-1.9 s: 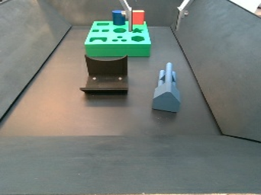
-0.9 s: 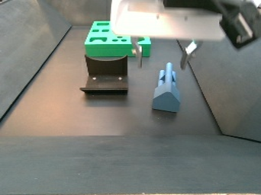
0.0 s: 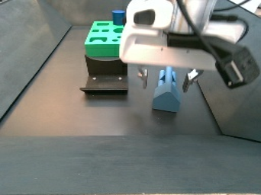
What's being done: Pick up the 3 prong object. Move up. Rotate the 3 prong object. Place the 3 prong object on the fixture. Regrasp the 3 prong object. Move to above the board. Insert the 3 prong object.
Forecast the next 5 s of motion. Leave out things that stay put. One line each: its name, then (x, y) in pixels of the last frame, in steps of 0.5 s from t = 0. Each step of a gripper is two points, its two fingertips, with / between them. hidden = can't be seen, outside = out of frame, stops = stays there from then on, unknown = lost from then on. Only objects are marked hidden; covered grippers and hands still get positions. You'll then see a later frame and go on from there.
blue 3 prong object: (167, 90) (167, 90) (169, 90) (170, 90) (171, 91) (172, 85) (170, 67) (171, 56) (173, 47) (179, 49) (185, 52)
gripper: (147, 86)/(181, 89) (151, 93)/(184, 97) (152, 102)/(183, 107) (160, 103)/(174, 105) (162, 104)/(177, 107) (161, 100)/(176, 102) (162, 85)/(178, 88) (159, 61)/(174, 63) (160, 60)/(174, 65) (161, 59)/(173, 66) (163, 59)/(171, 67)

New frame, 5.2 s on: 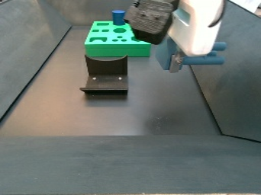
blue 3 prong object: (187, 54) (193, 58) (190, 61) (187, 65) (184, 68) (176, 69) (173, 79) (170, 91) (167, 103) stops
gripper: (164, 58)/(170, 67) (167, 59)/(167, 67) (169, 59)/(164, 66) (171, 60)/(162, 65) (173, 61)/(160, 64) (174, 62)/(159, 62) (173, 71)/(158, 70) (170, 84)/(156, 84) (175, 92)/(147, 92) (178, 81)/(148, 80) (182, 67)/(149, 66)

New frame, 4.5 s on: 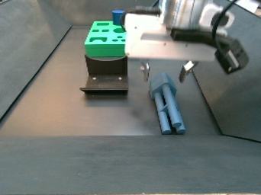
gripper: (178, 81)/(148, 80) (182, 67)/(149, 66) (180, 63)/(152, 69) (176, 61)/(155, 72) (171, 59)/(161, 75) (166, 58)/(167, 76) (160, 58)/(173, 76) (156, 58)/(178, 75) (152, 60)/(182, 73) (150, 62)/(183, 70) (149, 65)/(183, 68)

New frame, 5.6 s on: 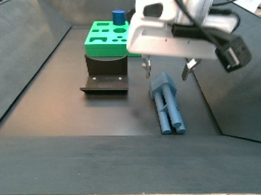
blue 3 prong object: (167, 103) (167, 103) (167, 103) (167, 103) (167, 103) (167, 103) (167, 103) (167, 103) (167, 103) (167, 101) (169, 93)
gripper: (149, 76)/(181, 78) (148, 87)/(177, 89) (147, 92)/(176, 94) (147, 92)/(176, 94) (147, 92)/(176, 94) (147, 92)/(176, 94) (147, 92)/(176, 94) (147, 92)/(176, 94) (147, 92)/(176, 94) (153, 92)/(171, 93) (156, 84)/(170, 85)

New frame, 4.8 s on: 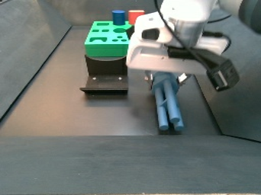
blue 3 prong object: (167, 98) (171, 86) (173, 73) (179, 51) (181, 29) (162, 26) (144, 23) (132, 21) (117, 22) (108, 28) (109, 35)
gripper: (155, 89)/(168, 90) (157, 78)/(171, 79) (158, 67)/(173, 68) (161, 50)/(177, 51) (161, 31)/(178, 32) (144, 25)/(160, 26) (132, 22)/(148, 24) (123, 19)/(138, 20) (109, 15)/(123, 16) (98, 13)/(113, 13) (100, 11)/(114, 10)

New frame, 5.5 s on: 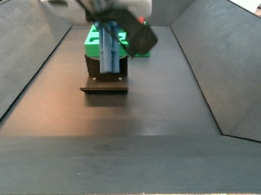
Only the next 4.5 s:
blue 3 prong object: (109, 43) (107, 58) stops
gripper: (101, 24)/(115, 25) (102, 44)/(115, 45) (102, 45)/(114, 45) (93, 38)/(121, 39) (88, 13)/(120, 14) outside outside outside outside outside

